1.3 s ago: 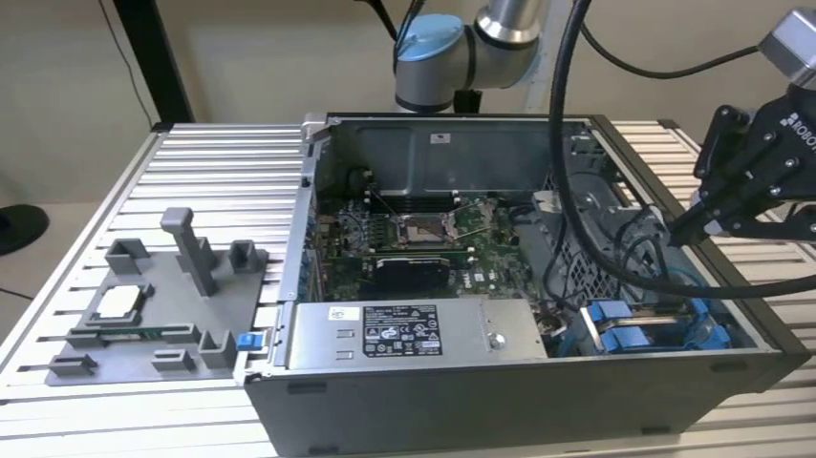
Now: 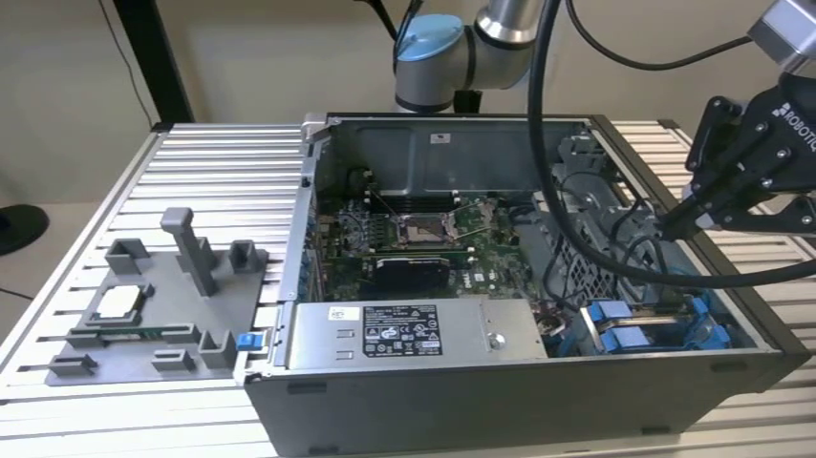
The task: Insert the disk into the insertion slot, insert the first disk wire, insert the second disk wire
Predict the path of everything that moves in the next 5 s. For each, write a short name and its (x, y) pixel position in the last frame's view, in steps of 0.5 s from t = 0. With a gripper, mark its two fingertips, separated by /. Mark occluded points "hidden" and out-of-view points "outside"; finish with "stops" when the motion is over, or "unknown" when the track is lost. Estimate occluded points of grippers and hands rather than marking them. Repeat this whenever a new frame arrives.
black disk cable: (624, 226) (623, 226) (623, 226) (622, 226) (622, 227) (623, 232) (623, 236) (623, 240) (623, 245) stops
gripper: (674, 227)/(674, 227) (673, 227)/(673, 227) (673, 227)/(673, 227) (673, 227)/(673, 227) (673, 227)/(673, 227) (670, 234)/(670, 234) (667, 242)/(667, 242) (668, 250)/(668, 250) (669, 258)/(669, 258) (668, 265)/(668, 265) (670, 271)/(670, 271)

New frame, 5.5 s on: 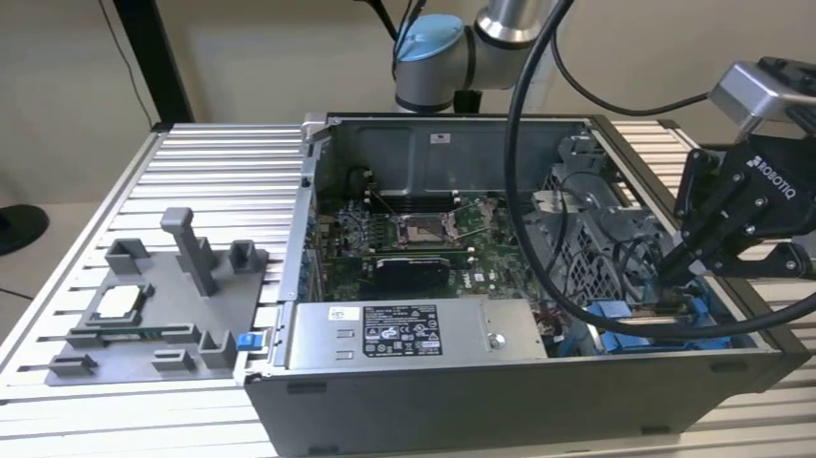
gripper: (671, 273)/(671, 273) (671, 274)/(671, 274) (670, 275)/(670, 275) (666, 279)/(666, 279) (662, 283)/(662, 283) stops

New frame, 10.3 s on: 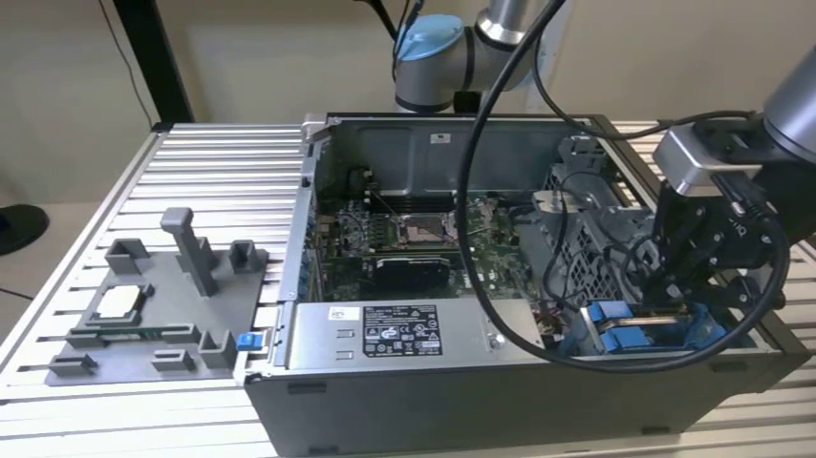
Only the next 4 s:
gripper: (655, 292)/(655, 292) (656, 293)/(656, 293) (656, 294)/(656, 294) (656, 295)/(656, 295) (653, 298)/(653, 298) (652, 300)/(652, 300) (640, 255)/(683, 333) (646, 245)/(692, 324) (656, 230)/(705, 310)

